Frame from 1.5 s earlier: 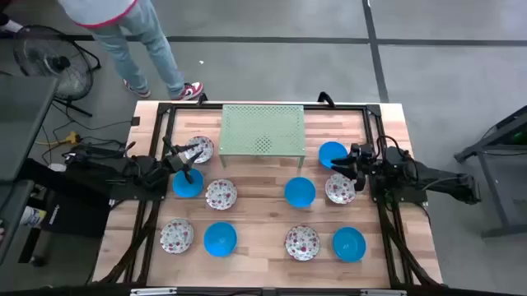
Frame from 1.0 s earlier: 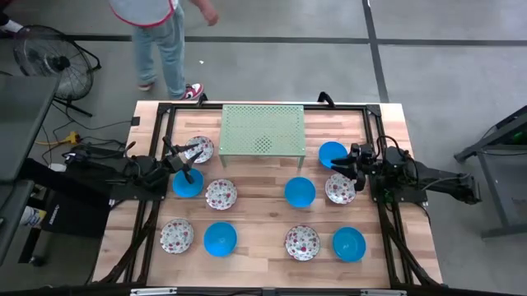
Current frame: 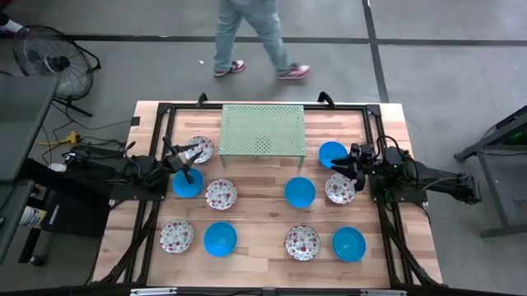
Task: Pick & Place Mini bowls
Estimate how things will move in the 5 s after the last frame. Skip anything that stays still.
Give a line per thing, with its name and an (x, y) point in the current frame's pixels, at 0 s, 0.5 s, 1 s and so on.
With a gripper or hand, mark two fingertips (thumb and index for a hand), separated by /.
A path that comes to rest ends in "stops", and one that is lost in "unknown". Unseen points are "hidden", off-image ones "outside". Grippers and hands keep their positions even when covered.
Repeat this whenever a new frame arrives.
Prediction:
robot's right gripper: (330, 167)/(330, 163) (330, 167)/(330, 162) (330, 167)/(330, 162) (330, 167)/(330, 162) (330, 167)/(330, 163) (330, 167)/(330, 162) (332, 163)/(332, 159) (335, 149)/(339, 147) (335, 149)/(341, 149) (342, 153)/(348, 153) (343, 155)/(349, 154)

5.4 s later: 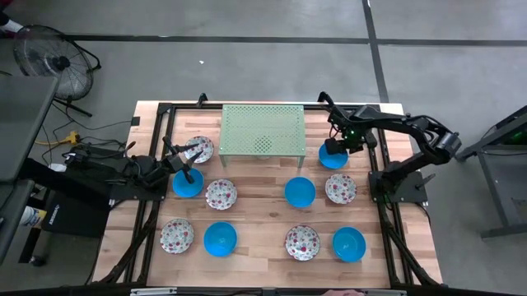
blue bowl: (333, 155) (332, 155) (332, 154) (331, 148) (330, 136) (319, 121) (299, 120) (289, 123) (287, 123) stops
human hand on the right: outside outside outside outside outside (356, 294)/(376, 294) (317, 294)/(339, 288) (296, 294)/(319, 288) (290, 294)/(313, 292) stops
robot's right gripper: (343, 155)/(349, 154) (345, 155)/(346, 155) (346, 152)/(346, 152) (343, 152)/(343, 152) (345, 138)/(345, 138) (332, 119)/(332, 119) (312, 116)/(312, 116) (301, 119)/(301, 119) stops

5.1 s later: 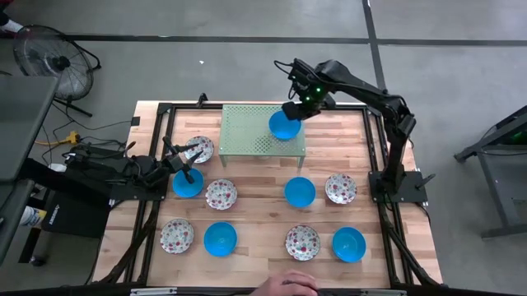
robot's right gripper: (298, 121)/(302, 120) (315, 122)/(320, 119) (315, 127)/(319, 125) (333, 158)/(337, 155) (325, 179)/(328, 176) (315, 198)/(318, 195) (309, 208)/(308, 203) stops

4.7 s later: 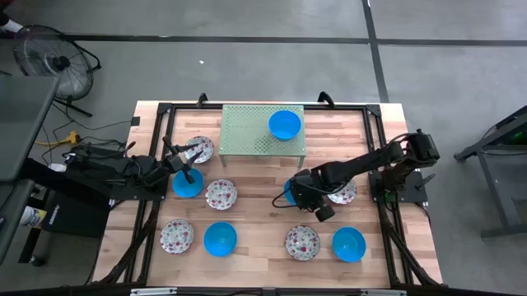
blue bowl: (299, 191) (298, 184) (297, 178) (296, 172) (292, 140) (288, 125) (286, 122) stops
robot's right gripper: (307, 206)/(305, 202) (306, 205)/(306, 205) (306, 205)/(306, 205) (302, 187)/(302, 187) (297, 157)/(297, 157) (292, 140)/(292, 140) (284, 136)/(284, 136) (283, 134)/(283, 134) (283, 135)/(283, 134) (284, 137)/(285, 129) (310, 143)/(314, 136)

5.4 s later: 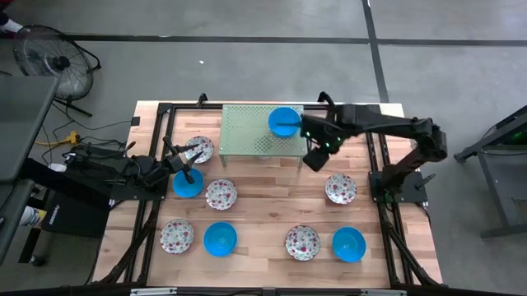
robot's right gripper: (319, 159)/(325, 154) (344, 180)/(351, 177) (348, 190)/(355, 188) (344, 188)/(350, 185) (349, 182)/(356, 180) (344, 182)/(351, 180) (335, 186)/(342, 184) (328, 184)/(333, 181) (325, 188)/(332, 185) (321, 191)/(327, 189) (323, 192)/(328, 190)

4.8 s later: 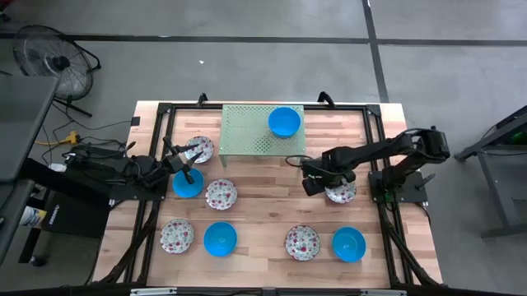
white floral bowl: (341, 188) (344, 186) (340, 180) (329, 157) (313, 142) (311, 140) (309, 140) (305, 140) (300, 141) (286, 152) (276, 162)
robot's left gripper: (200, 145)/(204, 151) (200, 145)/(204, 151) (200, 145)/(204, 151) (200, 145)/(204, 151) (200, 145)/(204, 151) (200, 145)/(204, 151) (199, 144)/(203, 150) (200, 145)/(203, 151) (203, 148)/(205, 154) (221, 150)/(223, 158) (234, 152)/(234, 159)
robot's right gripper: (320, 191)/(327, 189) (328, 194)/(329, 193) (327, 190)/(327, 190) (330, 173)/(330, 173) (316, 155)/(316, 155) (315, 156)/(315, 156) (316, 155)/(316, 155) (314, 159)/(314, 159) (309, 153)/(309, 153) (291, 163)/(291, 163) (285, 170)/(285, 170)

